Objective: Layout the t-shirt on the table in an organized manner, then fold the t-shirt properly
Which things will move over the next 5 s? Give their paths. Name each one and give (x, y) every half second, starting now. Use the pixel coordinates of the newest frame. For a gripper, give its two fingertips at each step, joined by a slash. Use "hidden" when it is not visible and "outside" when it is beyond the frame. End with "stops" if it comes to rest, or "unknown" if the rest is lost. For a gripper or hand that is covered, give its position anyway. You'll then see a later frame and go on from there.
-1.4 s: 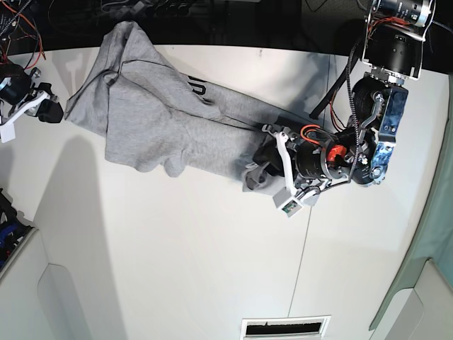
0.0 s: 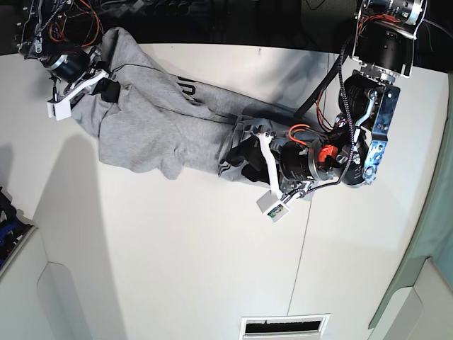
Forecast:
grey printed t-shirt: (184, 125) (179, 134) (174, 143) (185, 141) (188, 139) (189, 139) (190, 140) (211, 134) (214, 133) stops
robot's left gripper: (240, 175)/(223, 160) (280, 174)/(263, 161) (248, 139)/(232, 129) (246, 135)/(230, 125) (282, 170)/(276, 167) (192, 107)/(190, 104) (222, 108)/(219, 106) (234, 170)/(232, 168) (260, 194)/(258, 192) (312, 48)/(310, 45) outside
robot's right gripper: (117, 105)/(116, 105) (41, 127)/(40, 127) (115, 168)/(113, 169) (246, 134)/(223, 155) (193, 193)/(184, 198) (155, 234)/(155, 234) (167, 178)/(167, 178) (191, 127)/(191, 127) (159, 158)/(159, 158) (123, 57)/(122, 57) outside

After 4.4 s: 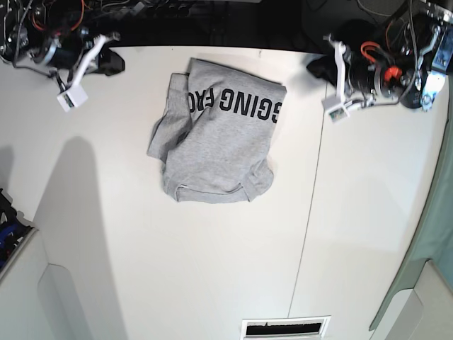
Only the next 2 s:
robot's left gripper: (305, 73)/(303, 70) outside outside outside outside
robot's right gripper: (127, 76)/(127, 76) (138, 5)/(138, 5) outside outside outside

